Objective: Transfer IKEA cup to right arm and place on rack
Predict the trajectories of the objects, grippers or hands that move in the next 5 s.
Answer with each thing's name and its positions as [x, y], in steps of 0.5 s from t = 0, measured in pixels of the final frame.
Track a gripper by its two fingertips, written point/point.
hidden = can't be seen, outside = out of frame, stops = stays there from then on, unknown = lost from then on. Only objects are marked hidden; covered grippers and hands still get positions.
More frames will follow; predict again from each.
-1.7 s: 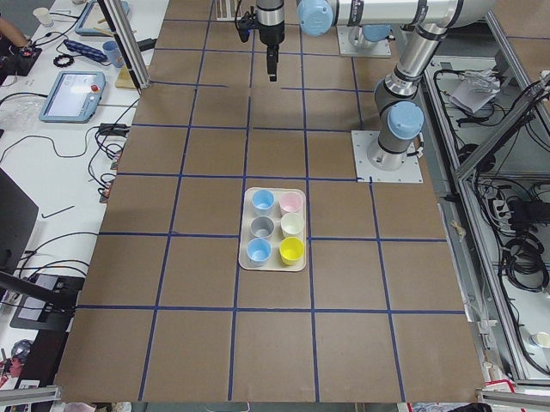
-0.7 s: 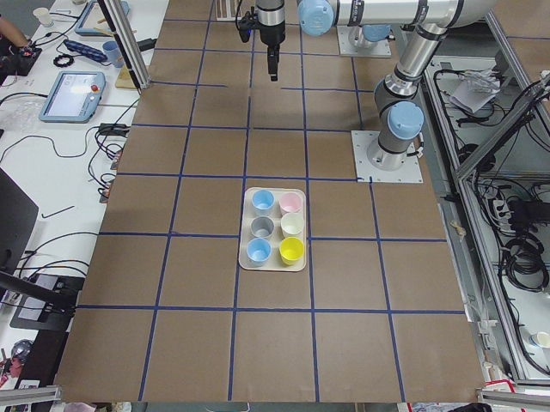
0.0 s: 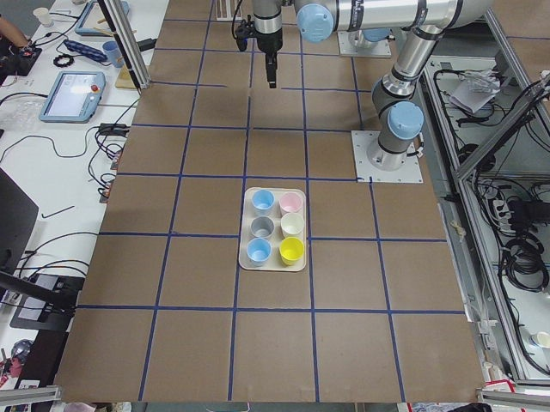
light blue plastic cup: [263, 203] [263, 203] [263, 203] [263, 203] [263, 203] [263, 203] [263, 203] [264, 203] [261, 198] [257, 188] [252, 161]
robot's left gripper: [273, 88]/[273, 70] [270, 98]/[272, 80] [263, 131]/[270, 111] [258, 177]/[269, 157] [253, 202]/[267, 183] [250, 210]/[262, 194] [251, 213]/[262, 198] [253, 215]/[263, 201] [258, 211]/[260, 208] [254, 205]/[254, 204] [243, 169]/[243, 168]

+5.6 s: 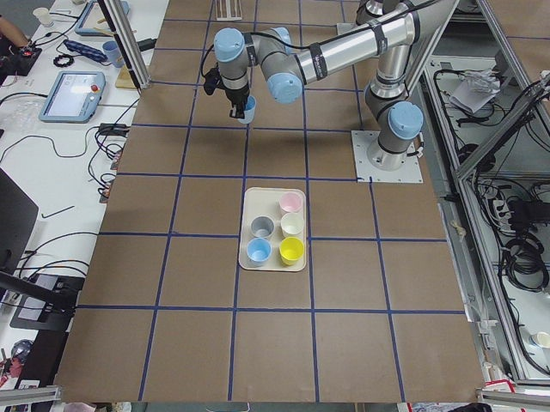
light blue plastic cup: [246, 110] hidden hidden hidden [267, 3] [271, 1] hidden hidden hidden hidden hidden
robot's left gripper: [243, 117]/[243, 116] [252, 85]/[252, 85] [258, 39]/[258, 39] [265, 14]/[265, 13] [269, 3]/[269, 3] [271, 1]/[271, 0] outside outside outside outside outside

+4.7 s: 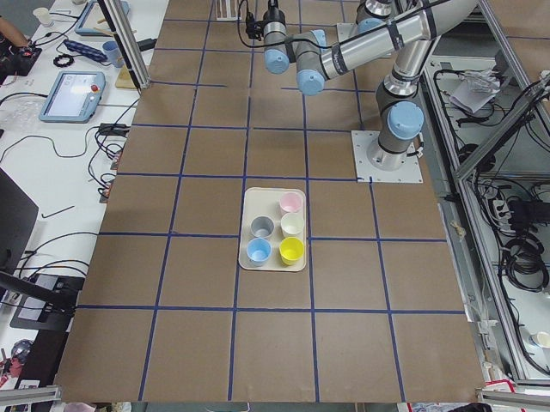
robot's left gripper: outside outside outside outside outside outside outside outside [270, 12]/outside [265, 29]/[258, 5] [259, 60]/[253, 35]

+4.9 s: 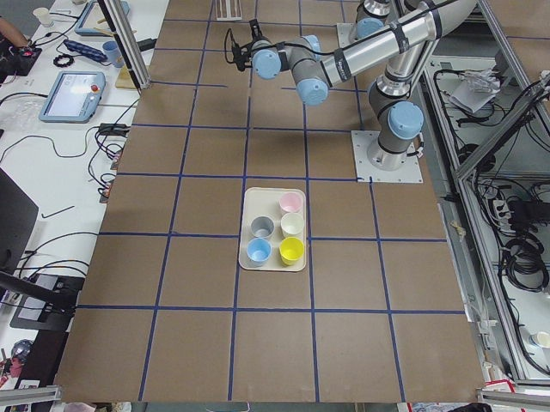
robot's left gripper: [261, 53]/[254, 28] [256, 81]/[250, 57] [258, 90]/[255, 70] [262, 83]/[262, 67] [265, 80]/[265, 63] [269, 76]/[269, 59] [269, 77]/[268, 59] [270, 76]/[269, 59] stops

